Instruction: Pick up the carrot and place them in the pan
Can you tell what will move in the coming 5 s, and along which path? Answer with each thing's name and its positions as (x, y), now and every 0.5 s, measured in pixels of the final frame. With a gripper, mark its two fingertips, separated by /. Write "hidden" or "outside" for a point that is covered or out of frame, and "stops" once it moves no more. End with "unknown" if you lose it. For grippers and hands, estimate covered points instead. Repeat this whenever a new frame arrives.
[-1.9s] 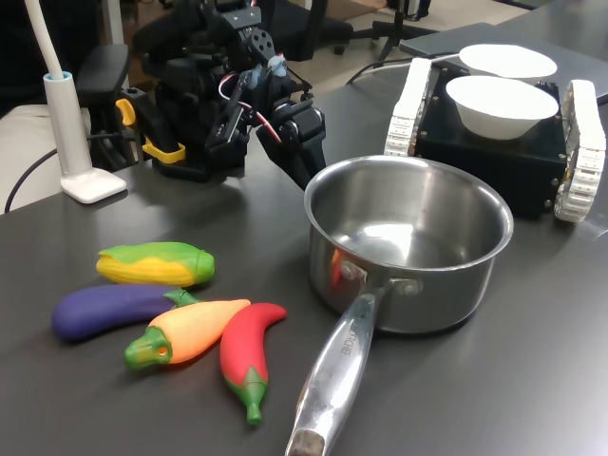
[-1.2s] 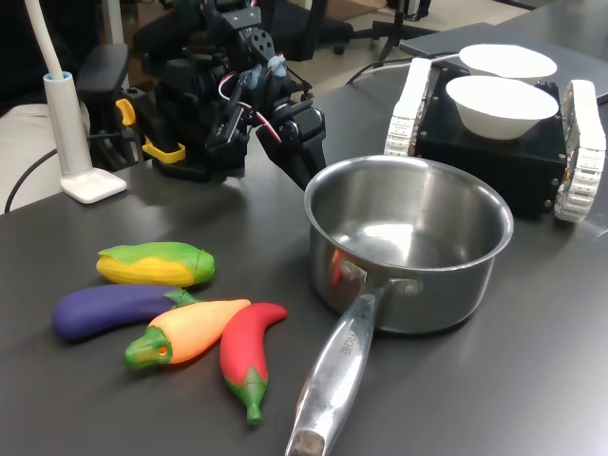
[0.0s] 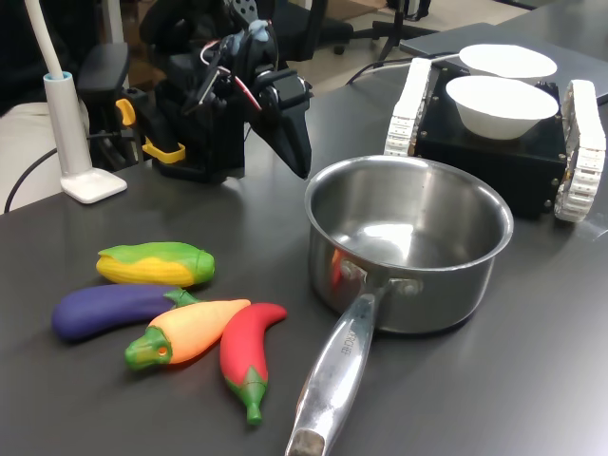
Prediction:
black robot gripper: (302, 177)/(307, 174) (293, 141)/(298, 138) (276, 102)/(282, 100) (254, 80)/(259, 78) (216, 90)/(222, 86) (189, 130)/(197, 125) (176, 180)/(186, 175) (162, 203)/(177, 200) (152, 214)/(174, 213) (148, 242)/(178, 251) (157, 272)/(191, 288)

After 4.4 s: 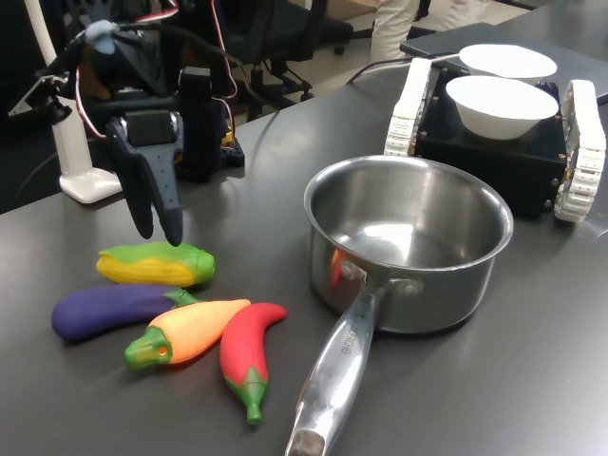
orange toy carrot: (185, 332) (185, 332) (185, 332) (185, 331) (185, 328) (182, 323) (179, 279) (190, 181) (213, 80) (249, 0) (344, 11)
black robot gripper: (146, 237)/(175, 244) (155, 266)/(188, 281) (164, 295)/(202, 317) (172, 319)/(211, 346) (177, 320)/(200, 340) (179, 317)/(190, 332) (180, 275)/(185, 287) (183, 219)/(187, 231) outside outside outside

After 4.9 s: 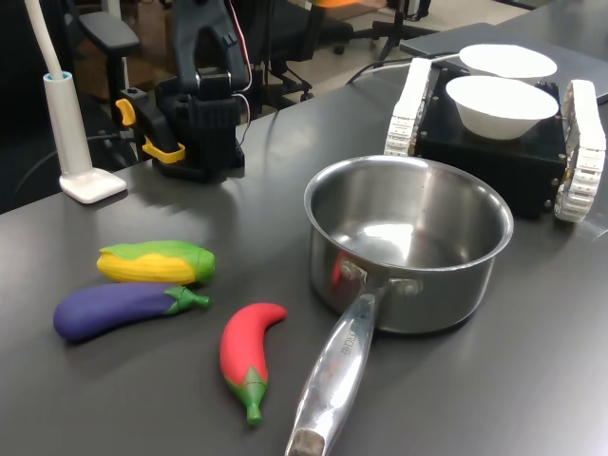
orange toy carrot: (332, 0) (396, 56) (404, 117) (409, 158) (412, 207) (413, 267) (411, 270) (402, 260) stops
black robot gripper: outside (389, 62)/(406, 59) (397, 122)/(413, 121) (399, 161)/(422, 161) (401, 166)/(435, 153) (409, 161)/(453, 122) (409, 142)/(464, 88) (410, 91)/(426, 72) (394, 31)/(401, 25) outside (330, 70)/(334, 66)

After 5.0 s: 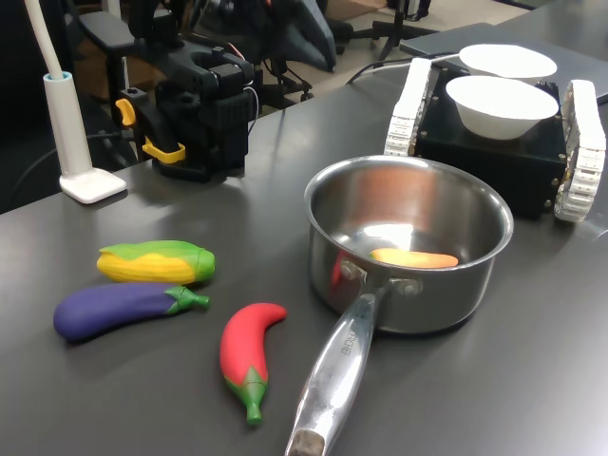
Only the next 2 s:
black robot gripper: (330, 70)/(334, 66) (323, 132)/(327, 126) (319, 183)/(328, 179) (319, 191)/(330, 185) (315, 193)/(325, 189)

